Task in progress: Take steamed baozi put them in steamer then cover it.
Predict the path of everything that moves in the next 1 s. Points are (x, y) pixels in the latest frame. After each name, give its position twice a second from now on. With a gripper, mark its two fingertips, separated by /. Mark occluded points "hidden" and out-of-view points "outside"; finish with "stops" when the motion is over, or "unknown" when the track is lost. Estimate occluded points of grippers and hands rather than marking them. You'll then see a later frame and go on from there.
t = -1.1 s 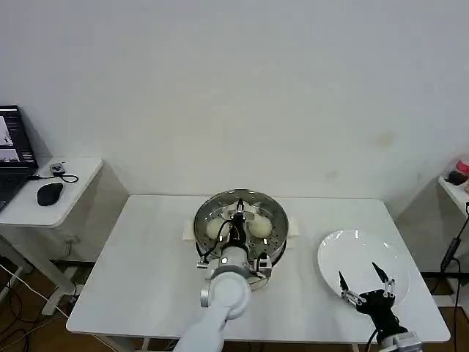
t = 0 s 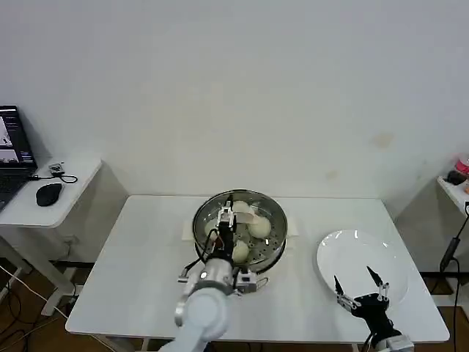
robot's left gripper: (237, 198)/(241, 218) (209, 204)/(227, 224) (135, 236)/(168, 241)
robot's right gripper: (336, 272)/(365, 264) (333, 273)/(361, 266) (323, 278)/(351, 270)

